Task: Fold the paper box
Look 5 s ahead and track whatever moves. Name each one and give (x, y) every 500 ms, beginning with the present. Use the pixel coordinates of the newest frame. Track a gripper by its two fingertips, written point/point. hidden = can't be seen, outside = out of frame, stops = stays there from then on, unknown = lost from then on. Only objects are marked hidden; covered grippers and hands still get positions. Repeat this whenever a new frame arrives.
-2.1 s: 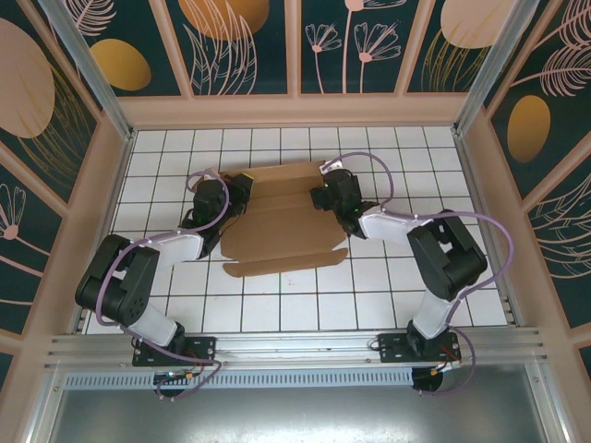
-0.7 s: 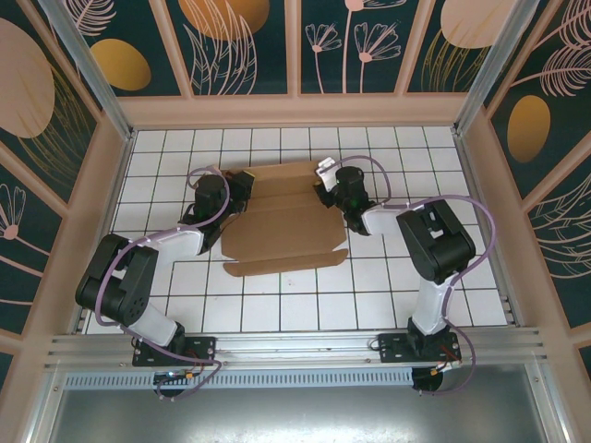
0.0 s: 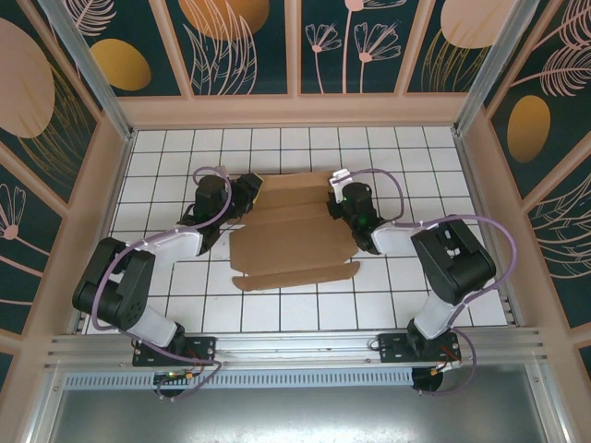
robot's left gripper: (258, 187)/(261, 179) (260, 189)/(263, 182) (263, 182)/(264, 179) (264, 180)/(265, 178) (263, 186)/(267, 178) (235, 212)/(245, 202) (220, 182)/(235, 175) (235, 200)/(249, 193) (238, 200)/(251, 193) (248, 197)/(250, 195) (233, 200)/(240, 195)
robot's right gripper: (334, 190)/(337, 189) (330, 198)/(339, 194) (331, 200)/(350, 190) (331, 196)/(342, 191) (339, 192)/(340, 192) (342, 198)/(344, 197) stops

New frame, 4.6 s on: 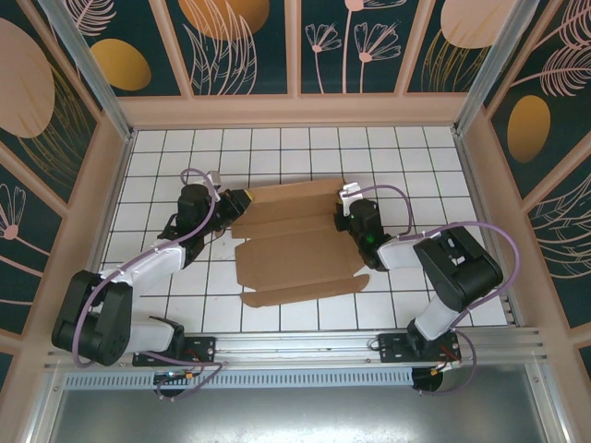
robot's left gripper: (249, 196)/(250, 195) (230, 199)/(235, 195) (244, 235)/(248, 233) (236, 235)/(245, 230) (231, 229)/(242, 224) (233, 231)/(244, 225) (249, 220)/(258, 215) (260, 221)/(269, 216) (236, 215)/(247, 212) (180, 197)/(189, 190) (213, 202)/(222, 198)

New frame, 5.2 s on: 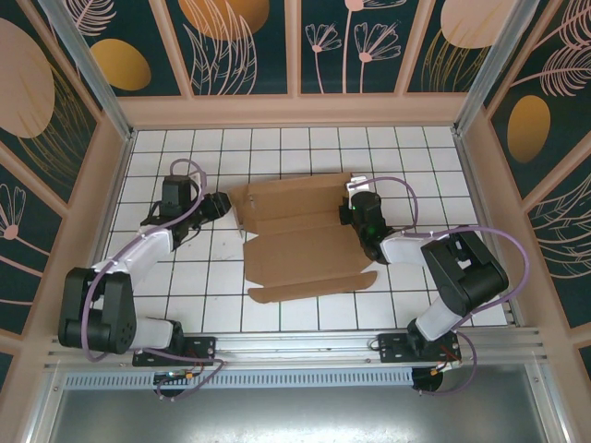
brown cardboard box: (302, 237) (302, 236) (301, 235) (300, 234) (296, 232) (292, 231) stops
robot's left gripper: (218, 204)/(228, 200) (238, 218)/(249, 216) (243, 212)/(257, 212) (240, 205)/(256, 207) (241, 199)/(249, 200) (240, 196)/(242, 196) (237, 196)/(246, 196) (226, 201)/(248, 198) (220, 198)/(248, 193) (214, 180)/(238, 174) (226, 189)/(244, 181)
robot's right gripper: (350, 196)/(351, 196) (349, 196)/(351, 196) (349, 196)/(350, 196) (348, 196)/(349, 196) (345, 197)/(347, 197) (342, 198)/(343, 198) (343, 199)/(345, 198) (335, 199)/(356, 195) (330, 196)/(361, 190) (343, 179)/(371, 176) (338, 184)/(363, 184)

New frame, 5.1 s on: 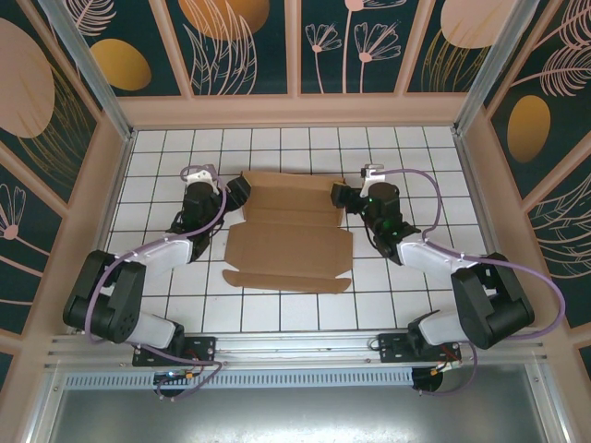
brown cardboard box: (290, 233) (290, 233) (290, 233) (290, 233) (288, 226) (291, 208) (306, 206) (295, 209) (281, 214) stops
robot's left gripper: (228, 189)/(245, 181) (215, 176)/(238, 166) (212, 176)/(237, 173) (204, 180)/(231, 176) (201, 177)/(228, 173) (174, 162)/(202, 154) (199, 183)/(222, 173) (227, 222)/(243, 209) (217, 208)/(232, 192) (211, 198)/(229, 184) (216, 201)/(231, 187)
robot's right gripper: (338, 184)/(362, 184) (341, 172)/(374, 167) (307, 188)/(333, 165) (294, 199)/(310, 170) (301, 173)/(310, 161) (317, 167)/(331, 159) (328, 206)/(343, 205) (321, 219)/(338, 228) (313, 206)/(336, 208) (301, 187)/(321, 168) (285, 181)/(293, 157)

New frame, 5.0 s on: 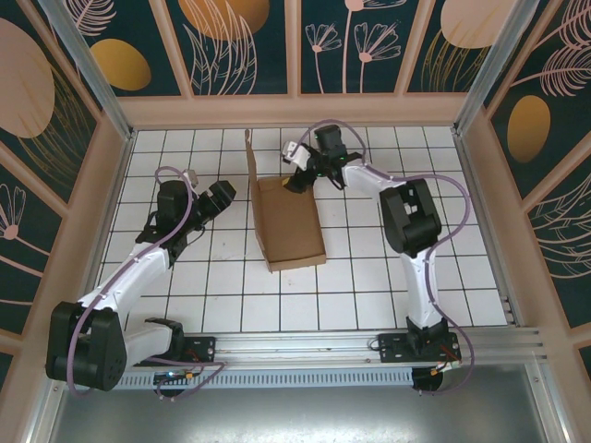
brown cardboard box: (284, 215) (279, 214) (274, 213) (276, 218) (277, 222) (276, 221) (279, 211) (287, 203) (297, 202) stops
robot's left gripper: (216, 201)/(231, 187) (217, 200)/(233, 187) (208, 198)/(225, 184) (194, 200)/(212, 184) (193, 206)/(213, 191) (179, 210)/(202, 195) (175, 209)/(200, 195) (182, 205)/(205, 193) (198, 196)/(228, 194) (191, 191)/(221, 192) (207, 196)/(231, 202)
robot's right gripper: (285, 181)/(293, 158) (283, 181)/(288, 169) (304, 191)/(308, 186) (329, 216)/(335, 213) (318, 223)/(338, 220) (317, 214)/(332, 209) (326, 218)/(330, 216) (338, 217)/(343, 215) (342, 201)/(360, 201) (343, 180)/(362, 170) (363, 173)/(379, 160)

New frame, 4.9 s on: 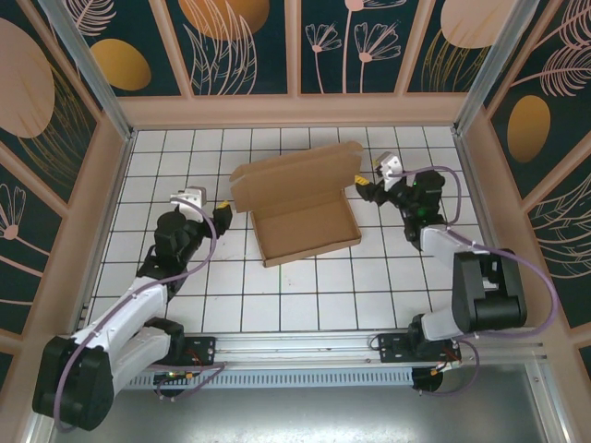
brown cardboard box: (299, 201) (299, 201) (298, 201) (290, 197) (285, 195) (284, 196) (283, 198) (280, 209) (276, 223) (279, 218) (281, 213)
robot's left gripper: (201, 199)/(226, 202) (218, 196)/(238, 203) (226, 192)/(239, 196) (234, 188)/(235, 188) (230, 182)/(231, 182) (230, 181)/(231, 181) (235, 190)/(238, 190) (232, 198)/(234, 198) (227, 215)/(229, 215) (221, 232)/(226, 231) (233, 218)/(238, 218)
robot's right gripper: (357, 176)/(373, 162) (353, 166)/(366, 151) (349, 168)/(357, 157) (343, 167)/(344, 166) (335, 176)/(335, 176) (326, 169)/(326, 169) (328, 179)/(328, 179) (325, 192)/(325, 192) (324, 212)/(324, 212) (326, 217)/(326, 217) (325, 210)/(325, 210)

